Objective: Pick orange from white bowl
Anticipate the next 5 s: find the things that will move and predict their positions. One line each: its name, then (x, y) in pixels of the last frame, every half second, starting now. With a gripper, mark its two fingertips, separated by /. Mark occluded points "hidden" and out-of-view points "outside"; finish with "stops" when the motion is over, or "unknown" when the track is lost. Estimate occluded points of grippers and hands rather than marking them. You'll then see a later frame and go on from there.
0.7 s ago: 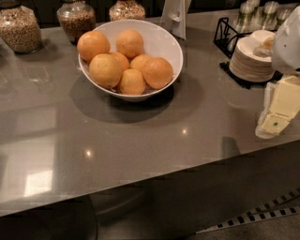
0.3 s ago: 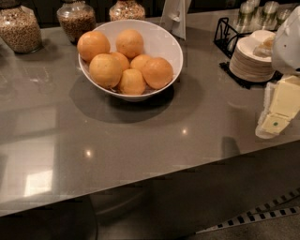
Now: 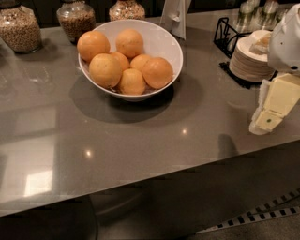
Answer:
robot gripper: (255, 131)/(251, 49) (223, 118)/(224, 42) (194, 101)/(200, 30) (175, 90)/(185, 21) (168, 89)/(181, 22) (155, 78)/(169, 27) (150, 76)/(164, 31) (147, 77)/(161, 35) (147, 80)/(162, 39) (148, 84)/(164, 44) (148, 88)/(164, 49)

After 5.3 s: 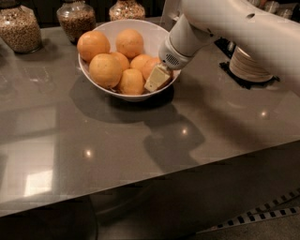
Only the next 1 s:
orange: (157, 73) (156, 72) (153, 68)
robot gripper: (148, 90)/(163, 52) (148, 88)/(159, 58) (145, 84)/(157, 54)

